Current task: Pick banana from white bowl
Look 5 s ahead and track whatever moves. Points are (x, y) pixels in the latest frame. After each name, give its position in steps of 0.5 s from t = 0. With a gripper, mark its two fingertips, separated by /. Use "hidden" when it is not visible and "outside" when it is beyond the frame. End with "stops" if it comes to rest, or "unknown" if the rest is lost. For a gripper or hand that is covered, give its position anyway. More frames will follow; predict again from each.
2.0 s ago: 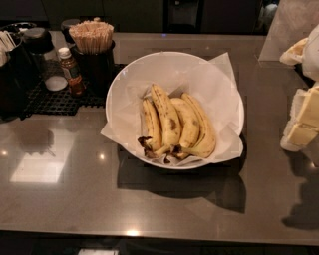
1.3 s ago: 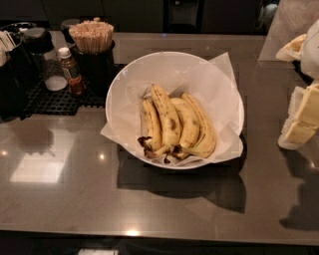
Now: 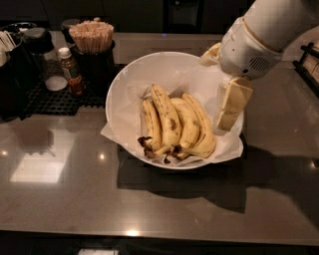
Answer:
robot gripper: (219, 132)/(201, 62) (219, 132)/(202, 62) (208, 128)/(190, 53) (192, 122)/(172, 45) (175, 118)/(153, 42) (167, 126)/(149, 60) (164, 129)/(157, 72) (158, 127)/(163, 76) (145, 122)/(168, 86) (141, 119)/(170, 87) (138, 119)/(168, 89)

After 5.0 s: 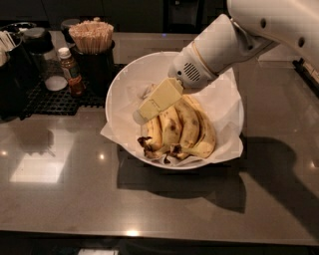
spotted yellow banana: (167, 119) (168, 119) (168, 120) (167, 123) (165, 132) (166, 137) (165, 136) (169, 124) (176, 112) (185, 100) (203, 90)
white bowl: (174, 110) (174, 110) (174, 110) (173, 112) (170, 119) (169, 123) stops
robot gripper: (138, 119)/(168, 89) (139, 122)/(168, 96) (141, 122)/(167, 99) (144, 121)/(166, 102) (149, 120)/(161, 107) (148, 119)/(160, 109) (148, 117)/(159, 107) (159, 104)/(168, 96) (176, 91)/(183, 83) (195, 76)/(201, 67) (219, 65)/(225, 55)

